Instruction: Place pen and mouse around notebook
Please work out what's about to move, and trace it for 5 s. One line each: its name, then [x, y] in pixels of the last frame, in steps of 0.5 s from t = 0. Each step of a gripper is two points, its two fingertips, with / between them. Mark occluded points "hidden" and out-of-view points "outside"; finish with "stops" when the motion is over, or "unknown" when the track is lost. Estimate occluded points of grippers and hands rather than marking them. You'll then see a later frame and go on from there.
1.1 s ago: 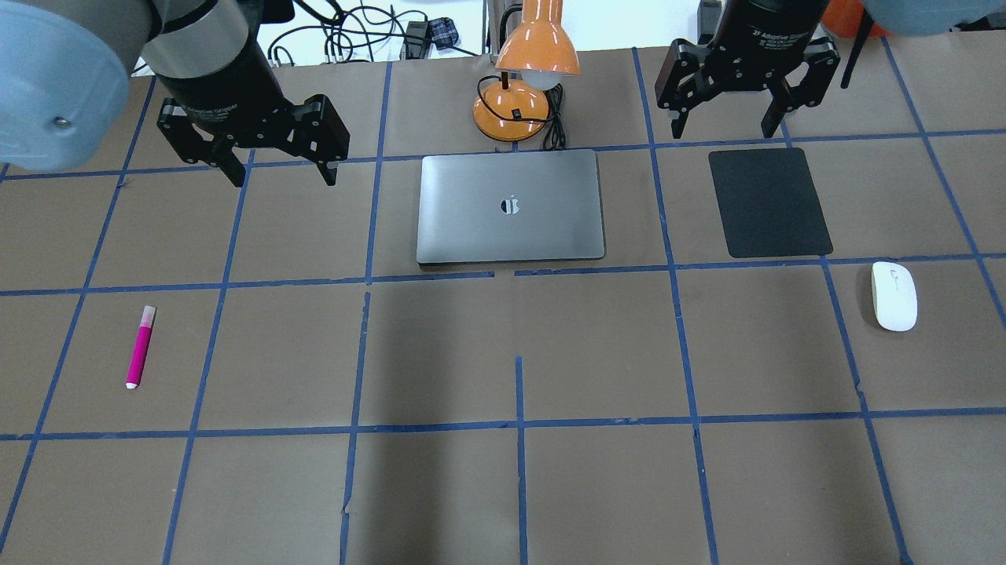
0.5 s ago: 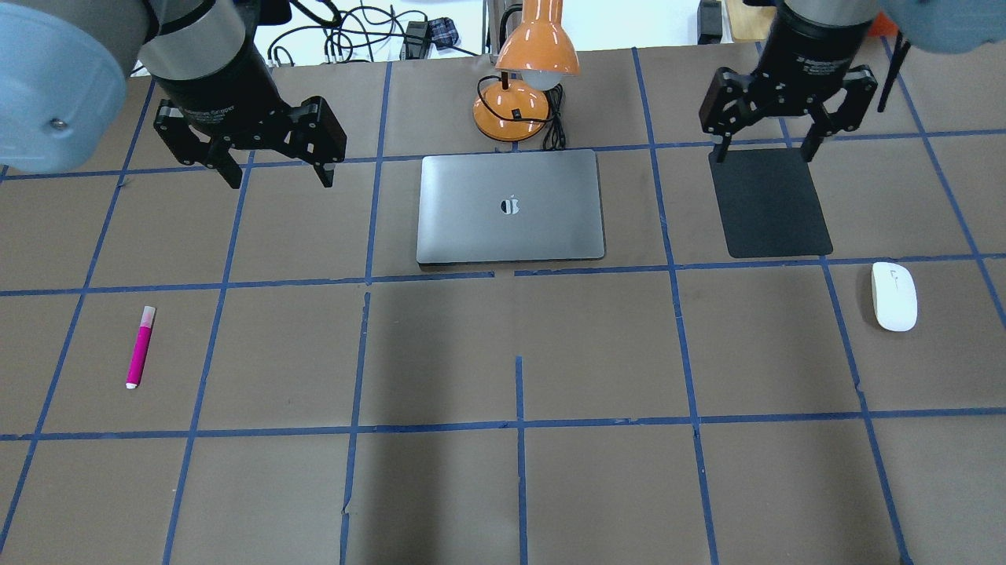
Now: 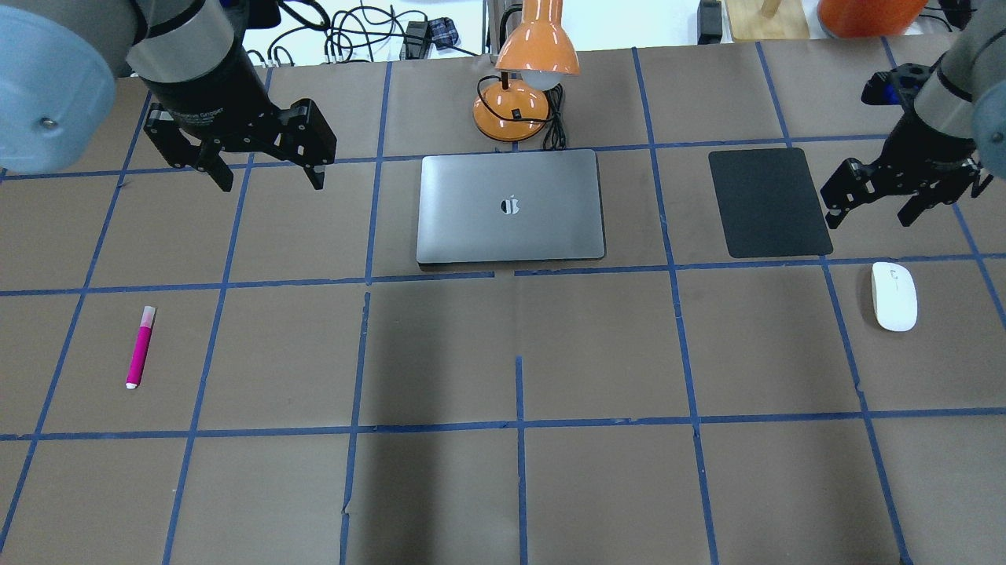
pink pen: [140, 347] [140, 347] [140, 347] [143, 345] [156, 339] [168, 334] [250, 328] [383, 322] [477, 330] [516, 335] [517, 345]
white computer mouse: [894, 297] [894, 297] [894, 297] [893, 289] [889, 265] [885, 240] [840, 217] [766, 197] [758, 204] stops
robot's left gripper: [233, 186]/[316, 184] [157, 238]/[233, 238] [107, 295]/[165, 302] [121, 335]/[167, 339] [144, 344]/[159, 345] [150, 341]/[163, 340] [237, 314]/[250, 308] [376, 325]/[386, 314] [473, 336]/[477, 322] [510, 343]/[512, 329] [510, 353]/[514, 328]
robot's right gripper: [832, 223]/[899, 221] [874, 283]/[938, 282] [874, 299]/[935, 297] [865, 297]/[923, 295] [870, 295]/[912, 293] [876, 266]/[915, 263] [790, 194]/[827, 192] [740, 197]/[774, 196] [734, 196]/[785, 193] [746, 158]/[803, 154] [747, 144]/[819, 139]

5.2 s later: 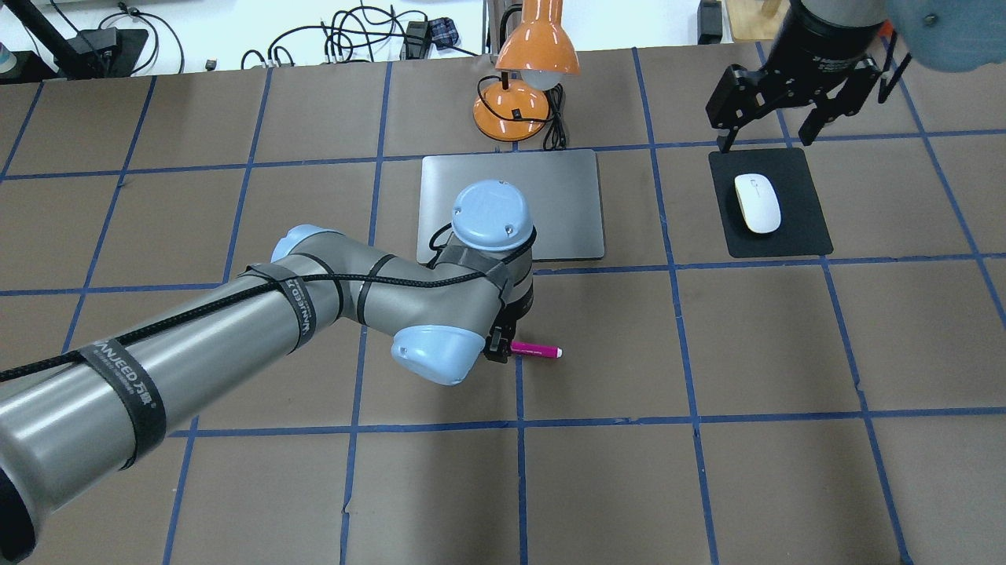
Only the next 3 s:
robot's left gripper: [505, 349]/[514, 315] [455, 324]/[503, 284] [329, 268]/[402, 250] [230, 214]/[311, 199] [221, 209]/[303, 193] stops
robot's right gripper: [723, 148]/[798, 141] [689, 145]/[770, 140] [707, 136]/[789, 135] stops

